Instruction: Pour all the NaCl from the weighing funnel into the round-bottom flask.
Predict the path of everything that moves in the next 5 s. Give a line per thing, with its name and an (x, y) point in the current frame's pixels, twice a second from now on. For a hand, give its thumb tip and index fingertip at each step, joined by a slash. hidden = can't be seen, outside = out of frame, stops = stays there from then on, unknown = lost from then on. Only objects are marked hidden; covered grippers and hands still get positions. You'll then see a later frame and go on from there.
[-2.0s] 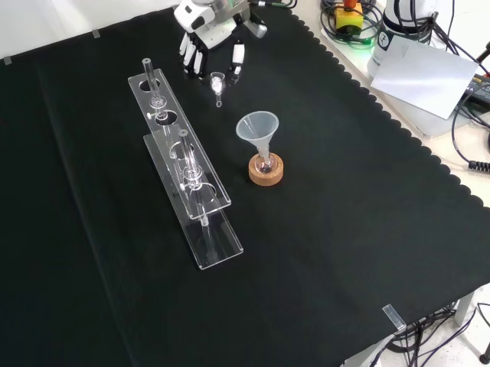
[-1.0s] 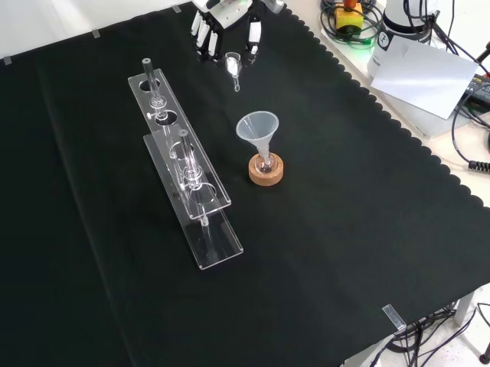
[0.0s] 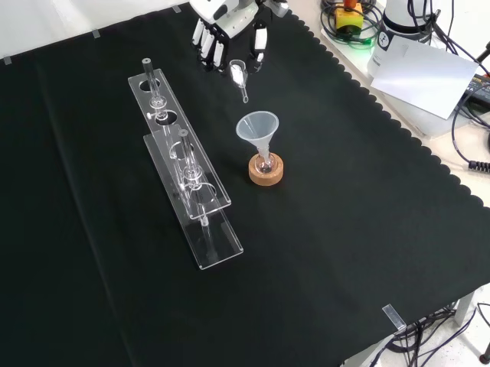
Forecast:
glass weighing funnel: (239, 77) (243, 81) (247, 84) (247, 86) (248, 88) (250, 87) (249, 78) (246, 79) (244, 86) (247, 91) (248, 92)
white five-fingered robot hand: (256, 70)/(225, 73) (259, 74)/(229, 78) (261, 77)/(232, 81) (263, 76)/(233, 83) (263, 78)/(234, 84) (265, 77)/(235, 84) (266, 68)/(234, 73) (262, 70)/(231, 74) (260, 76)/(229, 82) (262, 81)/(233, 88) (263, 80)/(234, 89)

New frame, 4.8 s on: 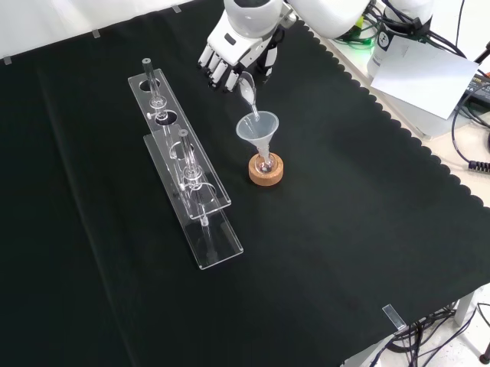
white five-fingered robot hand: (263, 81)/(234, 89) (263, 79)/(234, 89) (263, 78)/(234, 88) (264, 77)/(234, 88) (264, 78)/(235, 90) (265, 79)/(236, 91) (265, 80)/(237, 92) (265, 81)/(237, 93) stops

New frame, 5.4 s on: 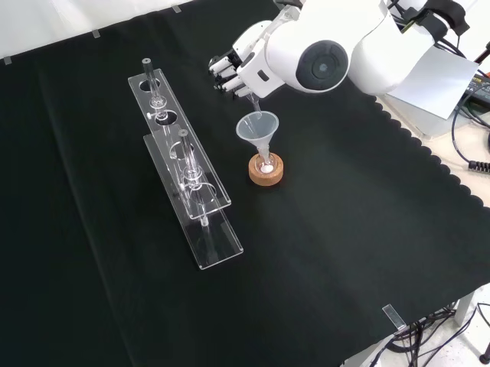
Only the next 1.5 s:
white five-fingered robot hand: (265, 82)/(237, 96) (264, 80)/(235, 94) (263, 78)/(234, 90) (262, 75)/(232, 85)

